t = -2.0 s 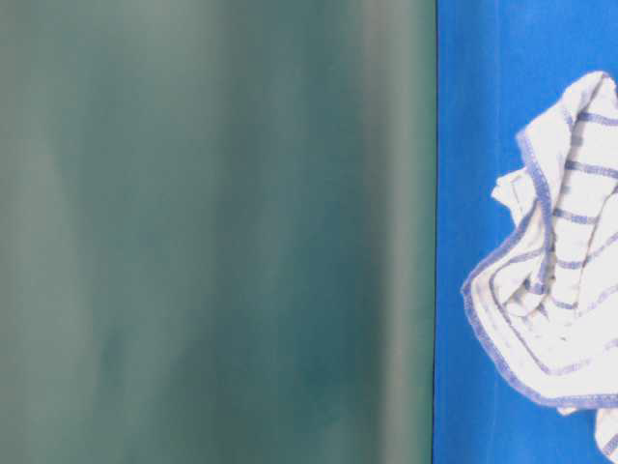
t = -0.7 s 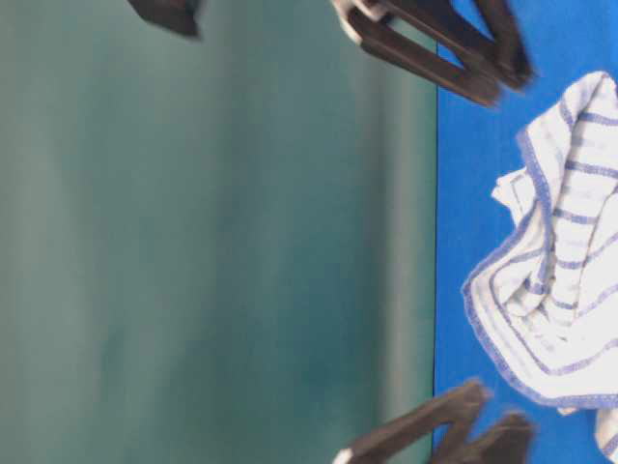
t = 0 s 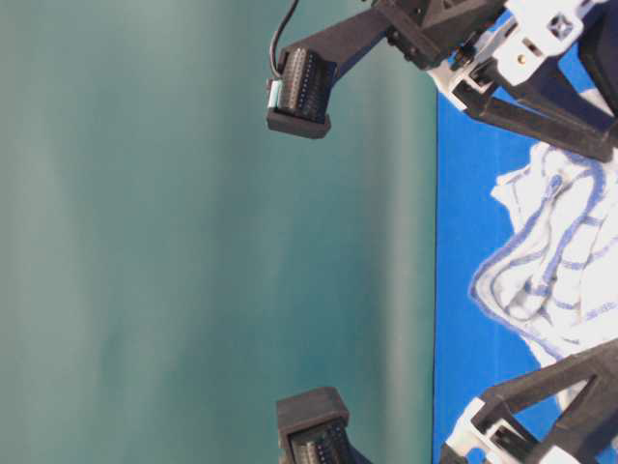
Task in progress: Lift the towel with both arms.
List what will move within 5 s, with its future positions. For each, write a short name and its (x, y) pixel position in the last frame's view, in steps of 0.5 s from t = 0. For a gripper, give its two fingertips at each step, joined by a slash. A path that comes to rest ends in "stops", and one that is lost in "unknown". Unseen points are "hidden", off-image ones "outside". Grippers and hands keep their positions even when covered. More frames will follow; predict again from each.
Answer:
white towel with blue stripes: (569, 263) (568, 259) (489, 299) (219, 310) (113, 317) (216, 297) (568, 232) (568, 232) (568, 232) (568, 232) (570, 240)
left gripper: (616, 348)/(616, 362) (610, 373)/(616, 373) (395, 374)/(402, 380) (58, 394)/(65, 398) outside outside outside (269, 391)/(281, 401) (519, 404)/(523, 414) (616, 411)/(616, 423) (616, 424)/(616, 432)
right gripper: (609, 154)/(616, 141) (608, 159)/(616, 155) (413, 180)/(419, 173) (101, 175)/(107, 168) outside outside outside (259, 155)/(267, 144) (514, 157)/(519, 145) (616, 156)/(616, 143) (616, 165)/(616, 155)

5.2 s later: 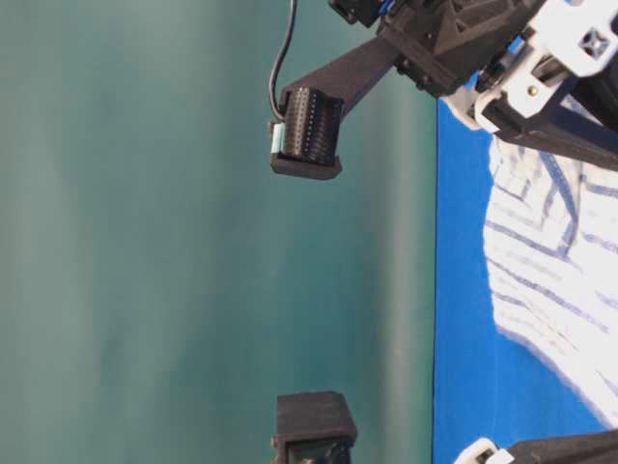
white towel with blue stripes: (572, 246) (424, 257) (277, 269) (152, 260) (140, 263) (369, 270) (565, 276) (565, 276) (566, 272) (567, 267) (566, 267)
left gripper: (616, 432)/(616, 437) (321, 442)/(324, 448) (23, 451)/(30, 458) outside outside outside (60, 386)/(73, 396) (338, 343)/(371, 356) (515, 320)/(547, 337) (609, 313)/(616, 332) (601, 317)/(603, 324)
right gripper: (616, 172)/(616, 164) (338, 178)/(342, 171) (57, 185)/(67, 177) outside outside outside (53, 171)/(64, 162) (322, 145)/(346, 136) (487, 115)/(523, 110) (577, 103)/(616, 100) (586, 119)/(598, 111)

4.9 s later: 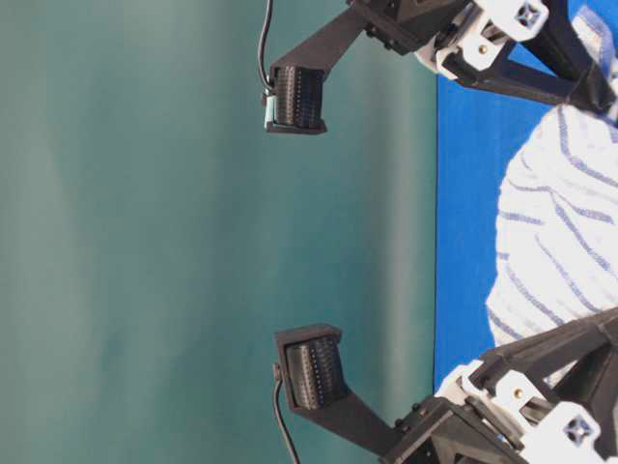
white towel with blue stripes: (569, 263) (524, 282) (344, 281) (103, 285) (87, 289) (215, 272) (431, 240) (558, 220) (558, 220) (558, 217) (546, 215)
left gripper: (616, 313)/(616, 319) (485, 337)/(492, 345) (254, 357)/(260, 365) outside outside outside outside (248, 367)/(264, 376) (454, 337)/(491, 350) (585, 325)/(616, 330) (559, 326)/(567, 331)
right gripper: (601, 111)/(614, 103) (485, 145)/(493, 137) (282, 143)/(290, 136) outside outside outside outside (268, 105)/(282, 97) (472, 116)/(485, 106) (569, 123)/(580, 114) (531, 123)/(540, 116)

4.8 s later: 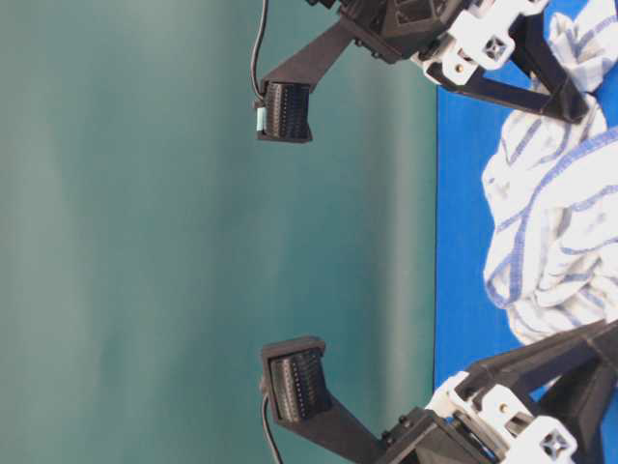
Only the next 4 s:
white towel with blue stripes: (558, 213) (528, 220) (402, 241) (217, 272) (173, 274) (318, 236) (480, 227) (582, 232) (582, 232)
left gripper: (610, 324)/(616, 329) (481, 329)/(488, 336) outside outside outside outside outside (53, 451)/(69, 462) (137, 450)/(158, 460)
right gripper: (576, 121)/(586, 113) (460, 127)/(468, 119) outside outside outside outside outside (53, 100)/(63, 91) (155, 101)/(167, 91)

